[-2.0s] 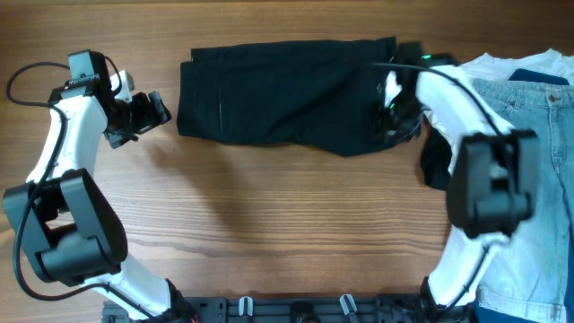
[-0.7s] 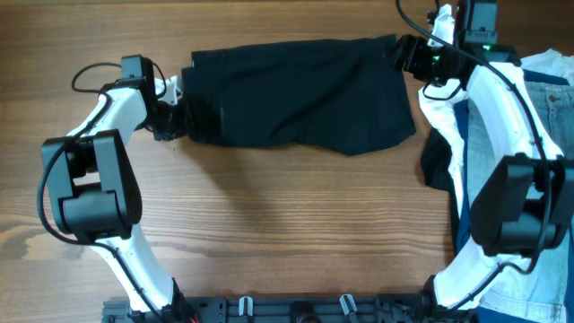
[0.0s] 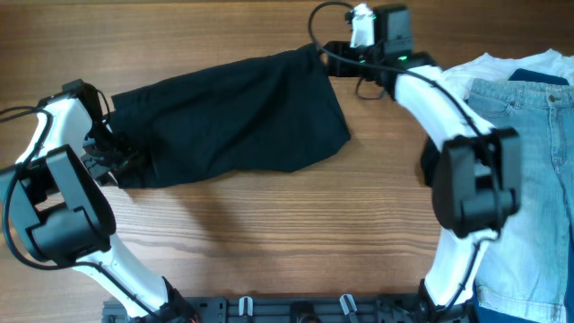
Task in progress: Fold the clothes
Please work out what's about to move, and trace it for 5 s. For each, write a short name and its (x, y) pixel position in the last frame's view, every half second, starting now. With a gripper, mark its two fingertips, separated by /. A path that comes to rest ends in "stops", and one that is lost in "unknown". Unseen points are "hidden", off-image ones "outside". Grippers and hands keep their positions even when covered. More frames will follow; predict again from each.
robot's left gripper: (119, 181)/(142, 166) (101, 135)/(132, 110) (99, 125)/(129, 101) (114, 104)/(129, 93) (135, 95)/(136, 94) (135, 90)/(135, 90) stops
robot's right gripper: (316, 52)/(338, 51) (303, 48)/(319, 50) (301, 55)/(301, 56) (327, 45)/(327, 45) (327, 46)/(328, 46) (363, 37)/(363, 37) (316, 54)/(330, 55) (314, 51)/(315, 51) (340, 45)/(348, 48) (305, 60)/(319, 60) (304, 60)/(317, 60)

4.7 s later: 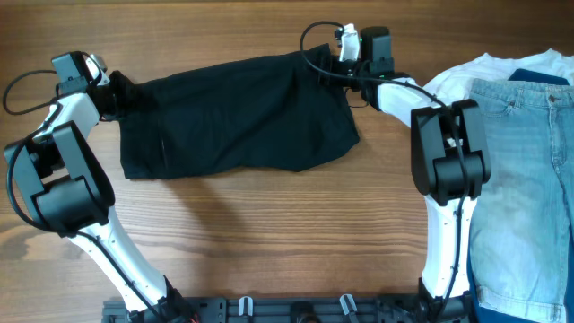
black shorts: (239, 116) (239, 116) (239, 116) (239, 116) (239, 116) (241, 115) (251, 114) (209, 116) (247, 119) stops
robot's left gripper: (135, 90)/(137, 88) (135, 90)/(137, 88) (132, 90)/(144, 77) (129, 97)/(142, 81) (119, 144)/(139, 117) (135, 140)/(162, 124) (166, 136)/(167, 136) (121, 98)/(121, 98) (244, 90)/(246, 89) (208, 110)/(233, 98) (179, 135)/(208, 118)
robot's right gripper: (310, 59)/(325, 59) (305, 61)/(312, 61) (330, 51)/(330, 51) (329, 67)/(346, 71) (353, 84)/(374, 88) (335, 120)/(339, 120) (338, 134)/(338, 134) (377, 113)/(378, 114) (377, 113)/(379, 114) (332, 89)/(339, 88) (287, 140)/(291, 140)

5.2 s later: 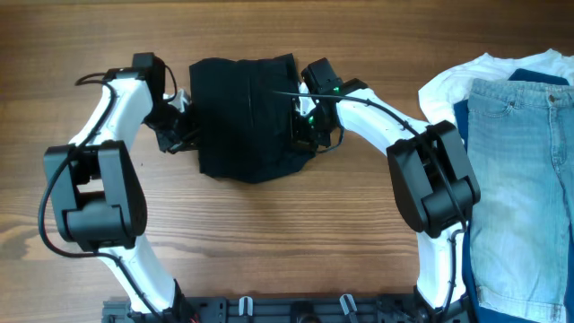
black shorts: (250, 118) (247, 120) (241, 122) (234, 116) (226, 109) (228, 107) (175, 102) (89, 107) (89, 134) (90, 129) (91, 118)
robot's left gripper: (206, 144)/(207, 143) (207, 158)/(208, 157) (196, 142)/(196, 142) (169, 147)/(171, 145) (167, 161)/(184, 137) (205, 153)/(221, 121) (206, 141)/(207, 140) (82, 132)/(82, 131) (99, 202)/(105, 173) (38, 191)/(38, 191) (30, 164)/(30, 161)
robot's right gripper: (287, 139)/(291, 140) (287, 140)/(292, 140) (280, 105)/(287, 103) (280, 102)/(287, 101) (266, 85)/(272, 85) (267, 103)/(271, 103) (265, 106)/(266, 106) (285, 86)/(286, 86) (290, 83)/(291, 83) (289, 79)/(291, 80) (291, 78)/(292, 78)

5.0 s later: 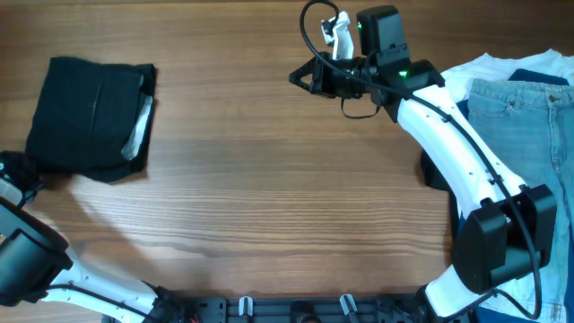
robot's left gripper: (30, 164)/(30, 161) (20, 152)/(35, 125) (120, 166)/(177, 165) (112, 167)/(170, 163) (112, 167)/(170, 163) (112, 167)/(170, 164) (112, 167)/(170, 164) (112, 168)/(170, 165) (142, 164)/(192, 165) (151, 171)/(197, 173) (151, 171)/(197, 173)
robot's right gripper: (291, 78)/(292, 78) (325, 63)/(330, 63) (361, 91)/(419, 79) (369, 79)/(420, 91) (480, 143)/(542, 162) (407, 168)/(456, 165) (403, 168)/(449, 166) stops

